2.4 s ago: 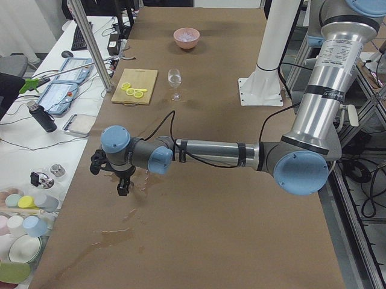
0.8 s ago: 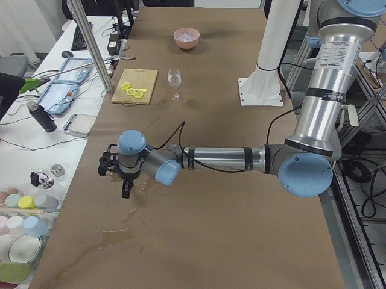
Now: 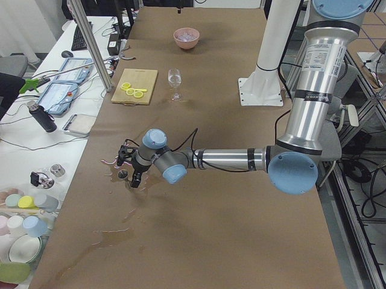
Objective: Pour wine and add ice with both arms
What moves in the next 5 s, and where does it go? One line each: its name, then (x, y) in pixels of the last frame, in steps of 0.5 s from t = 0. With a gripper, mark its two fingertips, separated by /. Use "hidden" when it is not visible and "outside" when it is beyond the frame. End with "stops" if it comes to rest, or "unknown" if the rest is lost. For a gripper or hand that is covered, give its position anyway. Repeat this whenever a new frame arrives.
robot's left gripper: (132, 186)/(136, 169) (128, 188)/(132, 172) (126, 184)/(130, 168) (127, 188)/(131, 173) (129, 187)/(132, 172) (129, 187)/(132, 173) (128, 188)/(130, 176) (126, 188)/(129, 178) stops
robot's right gripper: (179, 15)/(182, 10) (180, 23)/(184, 18) (179, 28)/(184, 23) (176, 32)/(182, 26) (178, 33)/(183, 28) (180, 36)/(185, 30) (181, 36)/(186, 31) (183, 38)/(188, 34) stops

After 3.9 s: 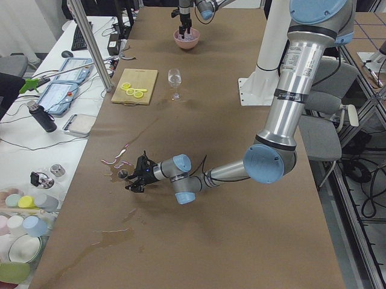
steel jigger: (126, 179) (126, 179) (126, 179) (126, 179) (126, 179) (126, 179) (123, 178) (115, 169) (105, 158) (106, 134) (114, 103)
clear ice cube: (187, 37) (187, 37) (187, 37) (187, 37) (187, 37) (187, 37) (187, 37) (187, 35) (186, 33) (185, 29) (183, 24)
robot's left gripper: (126, 188)/(128, 179) (125, 187)/(128, 177) (125, 186)/(127, 177) (124, 186)/(126, 178) (121, 185)/(123, 178) (120, 183)/(121, 178) (120, 183)/(121, 179) (119, 182)/(119, 179) (107, 172)/(108, 168) (93, 142)/(94, 138) (98, 106)/(99, 103)
robot's right gripper: (183, 40)/(188, 35) (183, 40)/(188, 35) (185, 39)/(189, 35) (186, 39)/(190, 35) (187, 39)/(190, 36) (187, 40)/(190, 37) (187, 40)/(190, 37) (187, 39)/(189, 37) (185, 36)/(188, 34) (184, 31)/(186, 29) (182, 27)/(184, 25)

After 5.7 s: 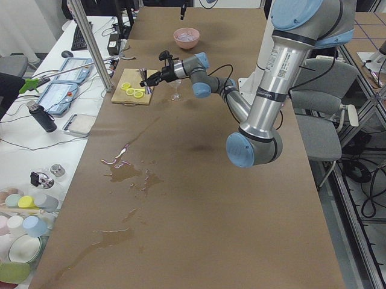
steel jigger: (145, 81) (163, 77) (171, 74) (172, 74) stops
clear ice cube: (182, 19) (182, 17) (182, 16) (182, 15) (181, 14) (181, 13) stops
robot's left gripper: (139, 87)/(140, 85) (161, 79)/(162, 78) (168, 80)/(169, 79) stops
robot's right gripper: (181, 21)/(182, 18) (181, 18)/(181, 16) (181, 17)/(181, 15) (181, 17)/(181, 14) (180, 16)/(180, 14) (180, 16)/(180, 13) (180, 14)/(180, 11) stops

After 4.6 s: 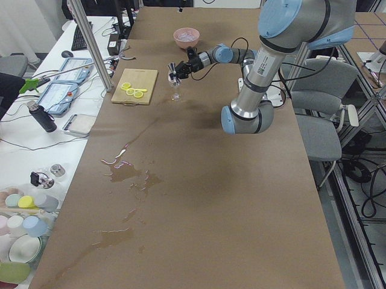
steel jigger: (174, 73) (174, 72) (174, 71) (175, 66) (169, 67) (150, 85) (139, 108) (133, 132) (128, 154) (132, 164) (134, 170)
clear ice cube: (181, 11) (181, 11) (181, 11) (182, 11) (182, 12) (183, 14) (181, 19) (179, 25) (176, 31) (172, 38) (167, 45)
robot's left gripper: (169, 77)/(170, 79) (170, 77)/(171, 80) (170, 75)/(171, 77) (171, 67)/(171, 69) (166, 69)/(167, 70) (147, 90)/(148, 89) (132, 113)/(134, 111) (126, 140)/(128, 137) (125, 158)/(126, 155) (128, 169)/(130, 166) (131, 176)/(133, 173)
robot's right gripper: (180, 13)/(180, 10) (180, 12)/(180, 10) (180, 12)/(180, 9) (180, 12)/(180, 9) (180, 12)/(180, 9) (180, 13)/(180, 10) (182, 23)/(182, 20) (180, 28)/(180, 25) (175, 32)/(175, 29) (171, 38)/(171, 35) (164, 47)/(164, 43)

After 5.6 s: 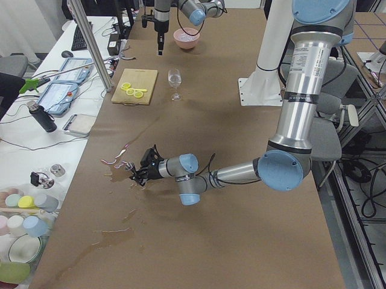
clear ice cube: (160, 54) (167, 61) (172, 67) (174, 68) (175, 69) (175, 73) (175, 78) (175, 82) stops
robot's left gripper: (131, 178)/(133, 175) (133, 178)/(135, 174) (135, 178)/(137, 175) (137, 179)/(139, 176) (139, 178)/(141, 175) (140, 179)/(144, 174) (141, 180)/(144, 174) (138, 176)/(142, 168) (127, 178)/(133, 166) (119, 182)/(127, 164) (117, 180)/(125, 159)
robot's right gripper: (160, 58)/(160, 54) (166, 65)/(166, 61) (171, 69)/(171, 65) (173, 70)/(173, 66) (174, 70)/(174, 67) (174, 71)/(175, 66) (174, 71)/(175, 65) (172, 67)/(173, 60) (166, 53)/(167, 46) (163, 38)/(164, 31) (166, 26)/(167, 19)

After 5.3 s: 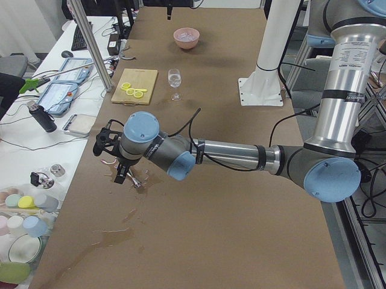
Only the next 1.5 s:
robot's left gripper: (120, 177)/(128, 156) (126, 172)/(134, 150) (130, 174)/(137, 152) (131, 175)/(139, 153)
robot's right gripper: (170, 18)/(171, 12) (177, 9)/(177, 3) (184, 5)/outside (184, 6)/(185, 1)

